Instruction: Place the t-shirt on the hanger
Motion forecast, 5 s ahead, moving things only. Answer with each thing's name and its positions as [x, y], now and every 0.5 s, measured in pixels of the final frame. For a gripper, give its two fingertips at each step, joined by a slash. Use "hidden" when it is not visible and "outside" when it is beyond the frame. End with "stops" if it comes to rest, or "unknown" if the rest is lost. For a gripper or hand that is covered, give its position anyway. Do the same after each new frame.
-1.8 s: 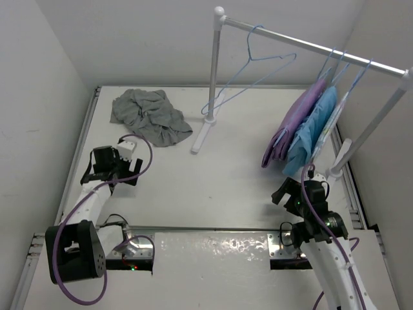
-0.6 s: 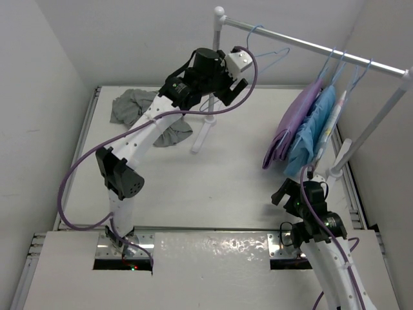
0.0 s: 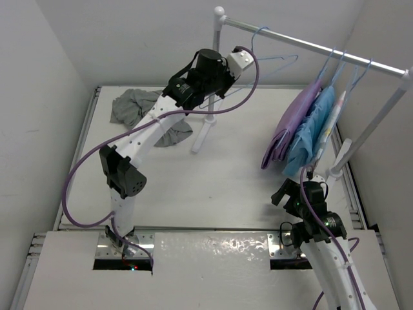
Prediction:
blue wire hanger: [252, 72] [239, 66] [218, 79] [189, 128] [191, 160] [202, 173] [210, 164] [215, 152] [220, 145] [221, 148] [220, 157]
robot's left gripper: [231, 81]/[233, 82] [227, 69]/[229, 71] [198, 88]/[200, 90] [167, 132]/[167, 134] [173, 155]/[173, 157] [179, 168]/[179, 171] [184, 158]/[183, 160] [192, 141]/[192, 144] [196, 139]/[196, 141] [199, 141]/[199, 143] [197, 144]/[197, 149]
robot's right gripper: [273, 197]/[293, 207] [272, 197]/[292, 207] [264, 201]/[283, 208] [249, 205]/[259, 200] [261, 224]/[267, 203] [271, 184]/[284, 158] [275, 140]/[287, 116] [249, 131]/[252, 110] [230, 153]/[231, 130] [218, 145]/[218, 141] [217, 146]/[217, 145]

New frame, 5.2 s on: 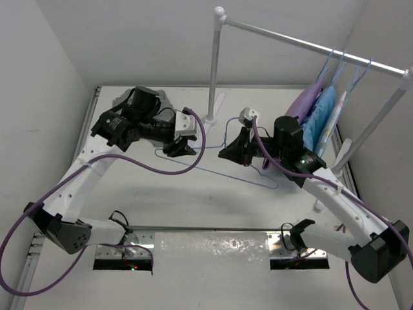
blue wire hanger: [221, 161] [227, 163] [229, 165] [230, 166] [234, 166] [239, 165] [241, 166] [243, 167] [246, 167] [253, 166] [260, 165]
gray t-shirt: [150, 118] [150, 118] [150, 117] [149, 116] [151, 142] [154, 177] [151, 177] [145, 155] [144, 142] [158, 153] [166, 158]
robot's left gripper: [198, 140]/[197, 153] [178, 105]/[189, 124] [137, 98]/[154, 103] [139, 100]/[141, 100] [139, 107]/[142, 111] [124, 135]/[133, 145] [121, 165]/[133, 172] [130, 153]/[131, 154] [153, 92]/[154, 94] [174, 135]/[175, 137] [199, 164]/[199, 170]
robot's right gripper: [219, 154]/[219, 153] [225, 156]/[226, 155] [225, 156]/[226, 156] [227, 158]/[228, 158] [234, 157]/[234, 156] [238, 156]/[238, 155] [236, 159]/[237, 158] [238, 159]/[238, 159] [242, 159]/[242, 159] [245, 158]/[246, 158] [256, 155]/[257, 154]

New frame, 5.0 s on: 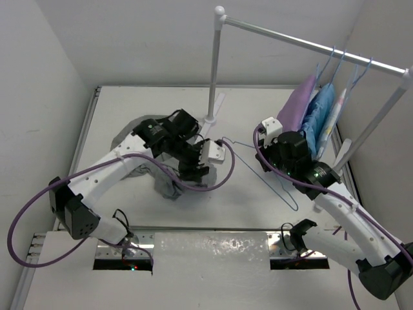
blue wire hanger: [260, 165] [256, 168] [253, 171] [254, 175] [255, 177] [245, 183] [238, 180] [229, 180] [222, 178] [220, 185] [219, 187]
gray t-shirt: [165, 157] [168, 160] [171, 163] stops
robot's left gripper: [204, 165]/[201, 181] [172, 148]/[181, 168] [166, 177]/[169, 185] [175, 141]/[183, 158] [192, 161]/[195, 166] [190, 156]/[191, 157] [190, 158]/[191, 159] [200, 155]/[200, 156] [214, 159]/[214, 160] [210, 166]/[211, 171] [178, 141]/[184, 154]
robot's right gripper: [256, 155]/[257, 154] [256, 156]/[256, 156] [248, 163]/[249, 162] [248, 167]/[248, 166] [251, 169]/[252, 168] [241, 174]/[241, 174] [234, 173]/[235, 172] [225, 172]/[226, 172] [218, 168]/[219, 167] [218, 178]/[218, 178] [218, 180]/[219, 179]

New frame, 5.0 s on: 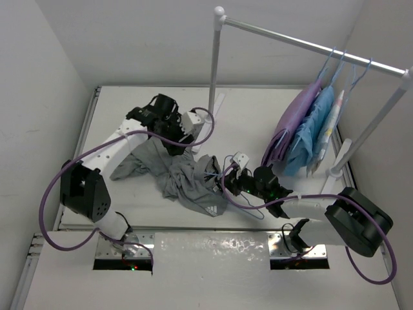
blue wire hanger: [219, 187] [219, 187] [219, 185] [217, 177] [210, 170] [192, 166] [184, 163] [183, 161] [177, 160] [181, 164] [184, 165]
robot's left gripper: [178, 141]/[184, 154] [193, 156]/[192, 171] [196, 170]/[196, 177] [203, 177]/[203, 178] [191, 166]/[191, 168] [172, 164]/[172, 166] [165, 167]/[165, 168] [165, 166]/[166, 168] [155, 167]/[156, 168] [157, 169]/[158, 171] [160, 167]/[160, 169]
robot's right gripper: [218, 180]/[219, 179] [218, 179]/[219, 178] [219, 178]/[220, 178] [217, 171]/[217, 171] [209, 178]/[222, 162] [214, 179]/[229, 164] [214, 174]/[221, 171] [202, 180]/[209, 178] [225, 170]/[226, 170] [237, 163]/[237, 163] [227, 158]/[228, 158]

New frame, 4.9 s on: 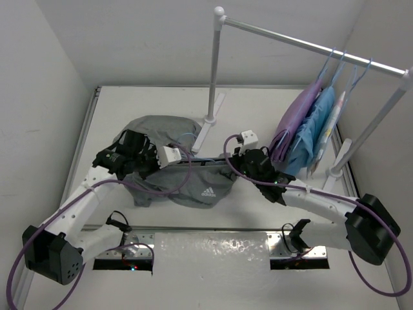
blue wire hanger: [183, 165] [190, 168] [196, 170] [201, 171] [207, 173] [211, 168] [200, 144] [206, 102] [233, 75] [237, 71] [235, 76]
gray t-shirt: [172, 163] [173, 162] [176, 164] [178, 166] [180, 168] [182, 168] [184, 162] [185, 137] [198, 122] [203, 122] [198, 129]
robot's left gripper: [158, 167]/[159, 169] [173, 169]/[173, 171] [175, 172]/[175, 173] [163, 171]/[163, 176] [181, 152]/[181, 169] [192, 163]/[192, 165] [181, 148]/[182, 149] [185, 108]/[187, 110] [218, 78]/[220, 79] [226, 74]/[228, 75] [215, 76]/[231, 91]
robot's right gripper: [231, 158]/[232, 158] [211, 169]/[221, 159] [200, 169]/[201, 167] [212, 171]/[213, 170] [216, 170]/[216, 170] [217, 168]/[217, 167] [217, 169]/[235, 150] [220, 179]/[236, 160] [221, 186]/[237, 167] [221, 187]/[237, 170] [229, 188]/[247, 173]

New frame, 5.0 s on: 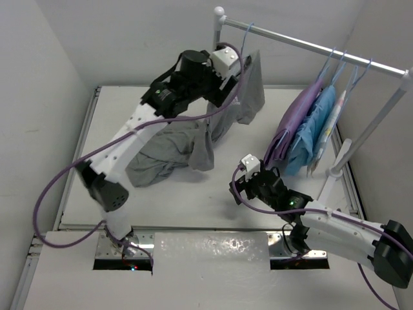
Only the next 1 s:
robot's left gripper: [212, 75]/[229, 91] [111, 112]/[134, 119] [118, 140]/[139, 144]
robot's right gripper: [230, 189]/[248, 174] [237, 193]/[256, 180] [240, 195]/[259, 183]

